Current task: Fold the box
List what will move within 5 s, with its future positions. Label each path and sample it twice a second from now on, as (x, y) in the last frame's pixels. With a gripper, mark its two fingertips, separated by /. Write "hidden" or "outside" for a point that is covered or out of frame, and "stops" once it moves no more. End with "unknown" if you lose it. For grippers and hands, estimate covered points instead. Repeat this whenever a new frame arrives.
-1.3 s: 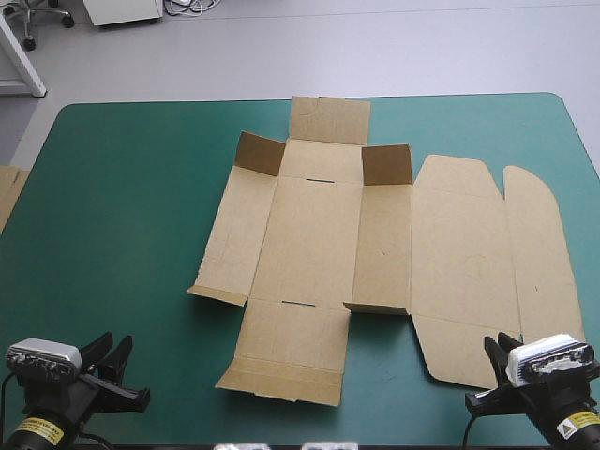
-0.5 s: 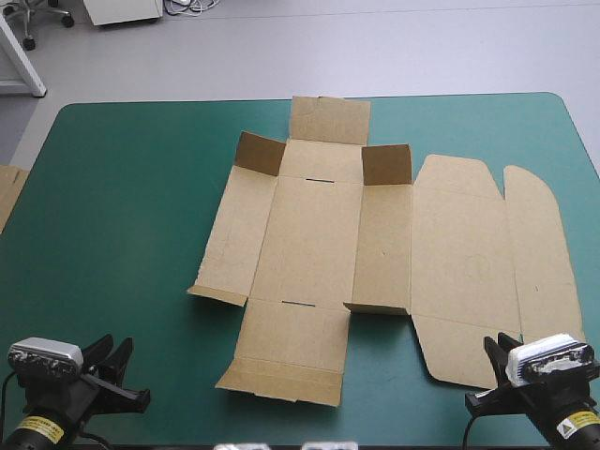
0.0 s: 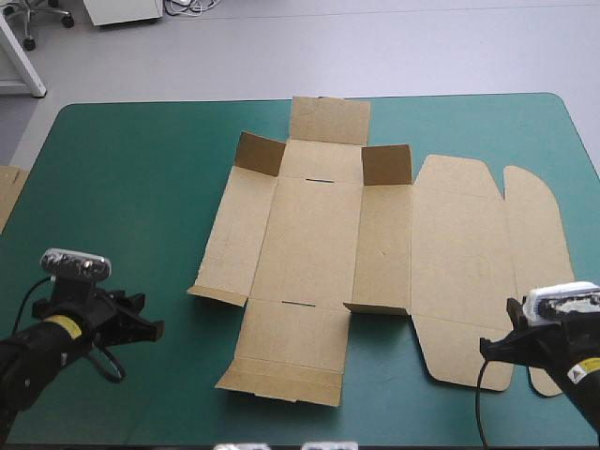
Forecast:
brown cardboard box: (386, 255) (386, 255) (386, 255) (386, 255) (386, 255) (388, 255) (385, 252) (366, 237) (340, 250) (314, 263) (321, 268)
left gripper: (123, 292)/(142, 296) (154, 275)/(165, 279) (184, 258)/(188, 262) (215, 241)/(210, 246) (232, 254)/(225, 259) (236, 259)/(230, 262) (233, 247)/(229, 249) (223, 207)/(219, 208) (227, 189)/(224, 187) (230, 171)/(229, 166) (252, 169)/(251, 163)
right gripper: (510, 300)/(526, 297) (502, 277)/(518, 275) (495, 253)/(510, 253) (487, 231)/(502, 231) (487, 231)/(502, 231) (487, 230)/(502, 230) (487, 229)/(502, 229) (487, 228)/(502, 228) (485, 219)/(496, 219) (483, 210)/(490, 210) (494, 208)/(500, 208)

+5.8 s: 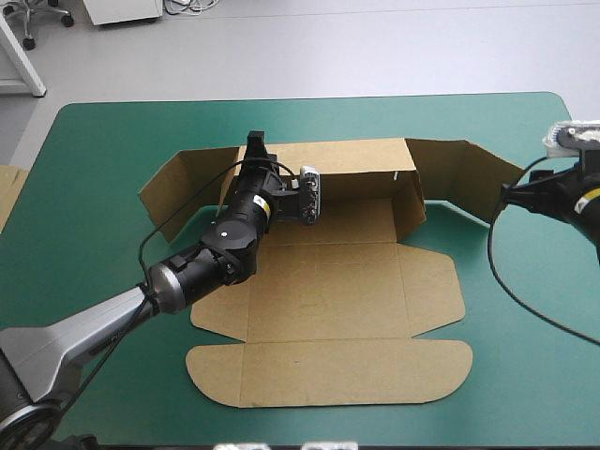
left gripper: (264, 178)/(263, 172) (265, 179)/(264, 172) (268, 181)/(267, 174) (270, 182)/(269, 175) (271, 182)/(270, 175) (273, 182)/(272, 175) (275, 181)/(274, 175) stops
right gripper: (531, 173)/(536, 172) (511, 134)/(514, 130) (477, 142)/(478, 137) (450, 166)/(451, 161) (435, 202)/(435, 197) (424, 212)/(423, 208) (413, 215)/(412, 210) (401, 218)/(401, 213) (401, 211)/(401, 207) (406, 205)/(407, 201) (409, 200)/(411, 196)

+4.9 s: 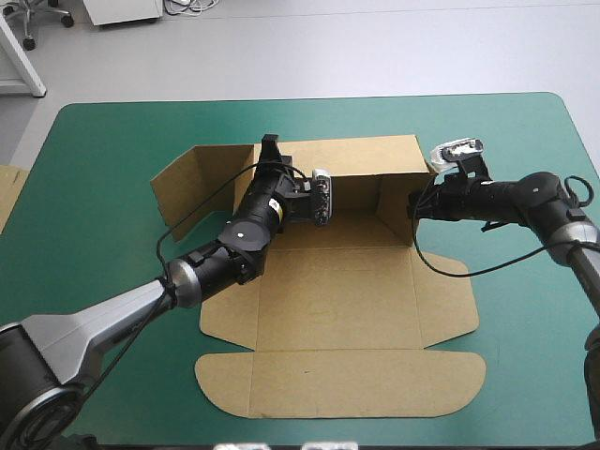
brown cardboard box: (328, 269) (331, 272) (334, 275) (338, 278) (338, 279) (347, 289) (359, 300) (357, 297) (354, 292) stops
left gripper: (277, 180)/(277, 173) (280, 183)/(271, 174) (282, 186)/(265, 174) (280, 189)/(255, 174) (104, 157)/(84, 158) (66, 203)/(61, 202) (81, 215)/(76, 213) (88, 213)/(84, 211) (92, 209)/(87, 207) (100, 205)/(96, 203) (102, 204)/(97, 202)
right gripper: (409, 201)/(411, 196) (409, 199)/(413, 196) (409, 198)/(416, 195) (410, 197)/(419, 195) (411, 197)/(420, 195) (415, 204)/(424, 202) (425, 208)/(434, 207) (423, 196)/(433, 196) (414, 183)/(421, 183) (416, 183)/(423, 183) (414, 205)/(421, 204)

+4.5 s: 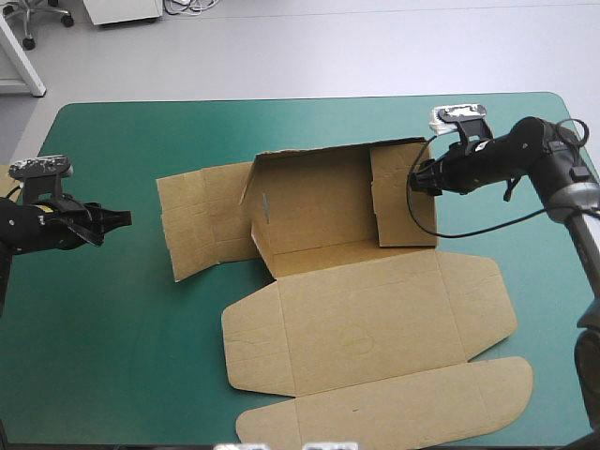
brown cardboard box: (354, 292) (353, 289) (352, 285) (347, 275) (348, 273) (353, 276) (357, 280) (358, 279) (358, 270) (361, 270) (359, 257)
left gripper: (100, 205)/(96, 203) (102, 204)/(97, 202) (103, 203)/(98, 201) (106, 204)/(101, 202) (107, 204)/(102, 202) (107, 204)/(102, 202) (107, 204)/(102, 202) (108, 204)/(104, 202) (110, 206)/(105, 204) (108, 202)/(103, 200) (112, 213)/(107, 211)
right gripper: (416, 182)/(423, 182) (415, 204)/(421, 203) (413, 226)/(419, 223) (407, 193)/(414, 191) (403, 177)/(412, 175) (401, 176)/(412, 174) (399, 175)/(412, 172) (401, 174)/(417, 172) (406, 167)/(422, 165) (410, 167)/(423, 165) (418, 154)/(429, 152)

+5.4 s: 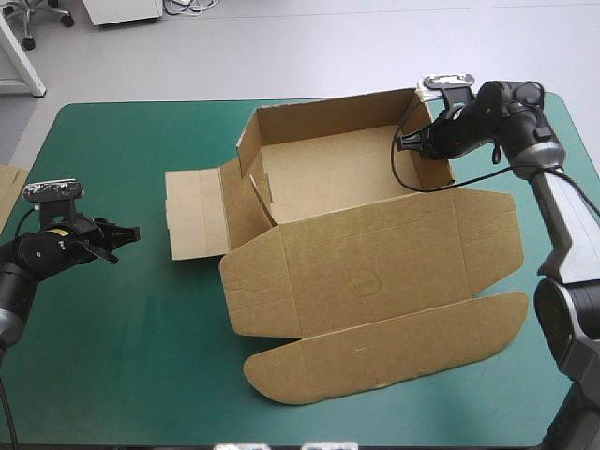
brown cardboard box: (356, 244) (357, 223) (354, 228) (362, 227) (365, 222) (372, 221) (375, 223) (378, 225) (383, 226) (391, 231) (390, 231)
left gripper: (115, 225)/(111, 222) (155, 226)/(151, 220) (192, 221)/(190, 216) (210, 196)/(209, 191) (225, 172)/(224, 167) (237, 160)/(236, 154) (253, 157)/(252, 151) (268, 153)/(267, 147) (287, 154)/(286, 147) (304, 163)/(305, 157) (308, 164)/(306, 162)
right gripper: (425, 142)/(435, 140) (442, 122)/(453, 120) (443, 125)/(453, 123) (445, 126)/(456, 125) (445, 122)/(456, 120) (444, 123)/(455, 121) (445, 124)/(456, 122) (446, 126)/(457, 124) (447, 127)/(458, 125) stops

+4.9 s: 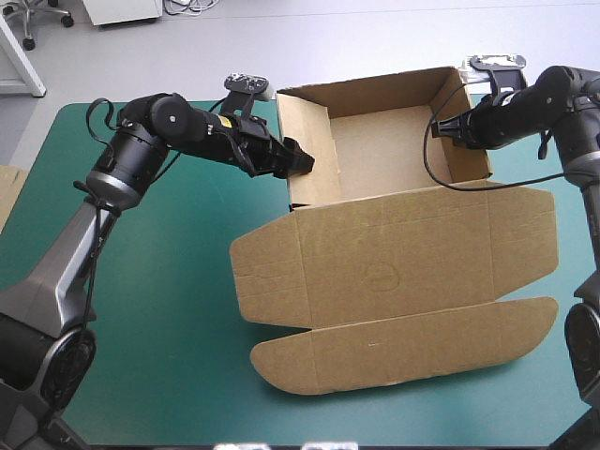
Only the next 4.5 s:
brown cardboard box: (392, 232) (384, 230) (359, 235) (350, 242) (329, 248) (323, 256) (319, 263) (325, 256) stops
left gripper: (310, 167)/(312, 162) (302, 156)/(290, 161) (286, 156)/(266, 156) (284, 160)/(263, 158) (263, 158)/(246, 156) (260, 165)/(245, 163) (261, 172)/(246, 171) (262, 170)/(253, 170) (264, 171)/(254, 171) (270, 171)/(251, 169)
right gripper: (452, 129)/(462, 127) (450, 129)/(460, 127) (431, 138)/(441, 138) (426, 147)/(436, 148) (408, 158)/(420, 160) (396, 164)/(409, 166) (386, 169)/(401, 171) (384, 166)/(399, 166) (383, 170)/(400, 168) (375, 174)/(397, 167)

